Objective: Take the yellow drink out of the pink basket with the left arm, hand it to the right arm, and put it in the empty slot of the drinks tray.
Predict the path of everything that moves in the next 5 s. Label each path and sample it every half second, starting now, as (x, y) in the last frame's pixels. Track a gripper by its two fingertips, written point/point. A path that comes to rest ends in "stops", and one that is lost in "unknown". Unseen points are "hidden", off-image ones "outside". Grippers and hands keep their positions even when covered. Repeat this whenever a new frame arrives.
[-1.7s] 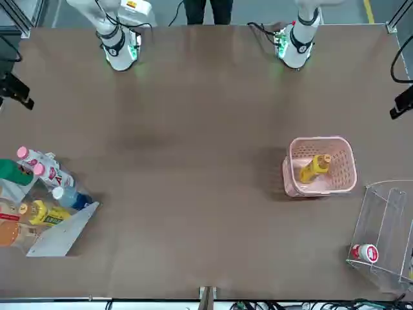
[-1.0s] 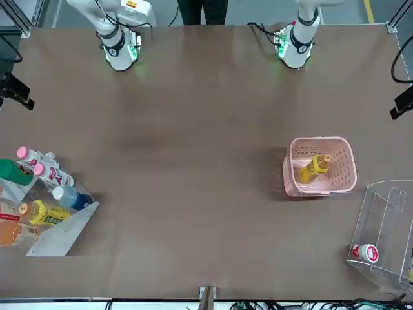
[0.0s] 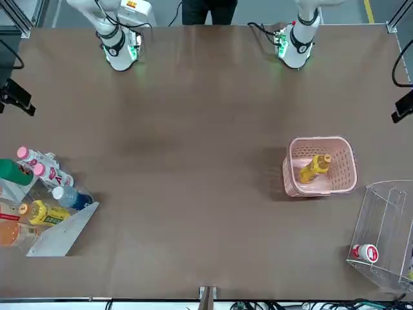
right gripper: (395, 122)/(412, 118) (388, 127)/(412, 123) (382, 131)/(412, 128) (370, 141)/(401, 138) (355, 158)/(384, 155) (341, 168)/(367, 165) (333, 172)/(357, 168) (326, 174)/(349, 170) (320, 176)/(342, 172) (317, 174)/(339, 170) (316, 169)/(338, 165)

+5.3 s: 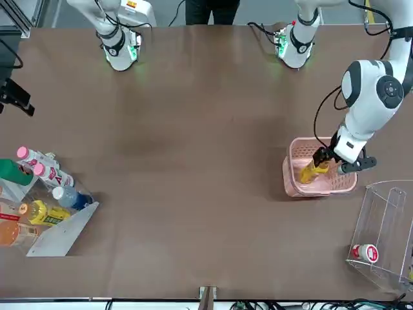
yellow drink bottle: (315, 169) (315, 169) (315, 169) (315, 169) (315, 169) (315, 168) (316, 168) (316, 168) (320, 164) (325, 160) (322, 156)
right gripper: (316, 165)/(337, 161) (314, 165)/(336, 161) (316, 166)/(334, 162) (318, 166)/(333, 162) (319, 166)/(332, 162) (321, 165)/(332, 161) (322, 165)/(333, 161) (324, 165)/(335, 161) (331, 161)/(341, 157) (338, 156)/(349, 153) (335, 151)/(347, 148)

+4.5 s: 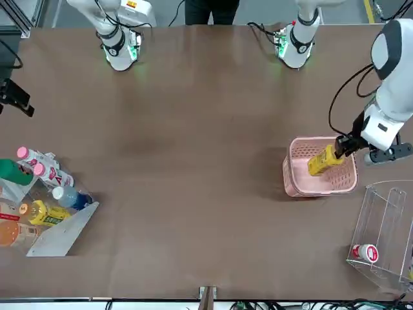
yellow drink bottle: (325, 160) (322, 156) (319, 152) (307, 149) (289, 147) (274, 146) (257, 147) (240, 148) (228, 153) (221, 161) (217, 165)
right gripper: (338, 156)/(349, 153) (335, 151)/(347, 148) (333, 146)/(344, 143) (320, 144)/(331, 141) (300, 144)/(310, 140) (284, 141)/(294, 138) (262, 140)/(272, 138) (239, 138)/(250, 138) (225, 144)/(235, 145) (217, 154)/(227, 155) (213, 158)/(222, 159)

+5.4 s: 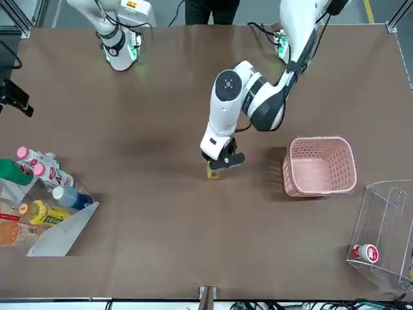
left gripper: (30, 116)/(0, 112) (31, 116)/(0, 112) (32, 114)/(1, 111) (33, 112)/(2, 110) (56, 107)/(23, 110) (131, 110)/(102, 116) (196, 121)/(173, 125) (203, 134)/(181, 137) (210, 146)/(190, 148) (215, 157)/(197, 157) (213, 158)/(200, 158)
right gripper: (208, 159)/(218, 160) (205, 160)/(215, 161) (202, 160)/(215, 161) (199, 161)/(215, 161) (199, 163)/(221, 162) (262, 164)/(288, 165) (342, 154)/(372, 145) (354, 153)/(385, 143) (366, 151)/(397, 142) (376, 150)/(407, 141) (376, 150)/(407, 141)

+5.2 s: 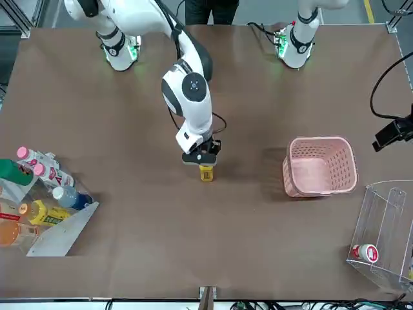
yellow drink bottle: (206, 167) (206, 167) (195, 166) (161, 154) (105, 158) (70, 148) (49, 141) (13, 145) (2, 160) (6, 175) (8, 183)
left gripper: (212, 158)/(201, 159) (211, 158)/(201, 159) (198, 154)/(187, 155) (161, 142)/(149, 144) (99, 146)/(86, 149) (57, 135)/(44, 134) (51, 128)/(38, 126) outside outside outside outside

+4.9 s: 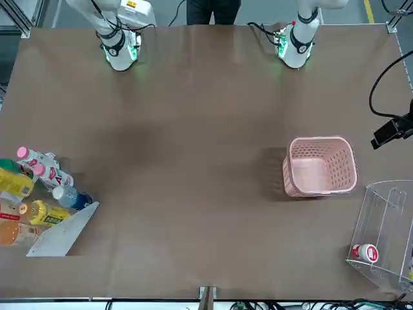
yellow drink bottle: (8, 181) (10, 189) (17, 193) (22, 195) (24, 193) (26, 192) stops
left gripper: outside outside outside (5, 191)/(0, 183) (5, 192)/(0, 183) (5, 193)/(0, 181) (6, 194)/(1, 180) outside outside outside (41, 125)/(10, 123)

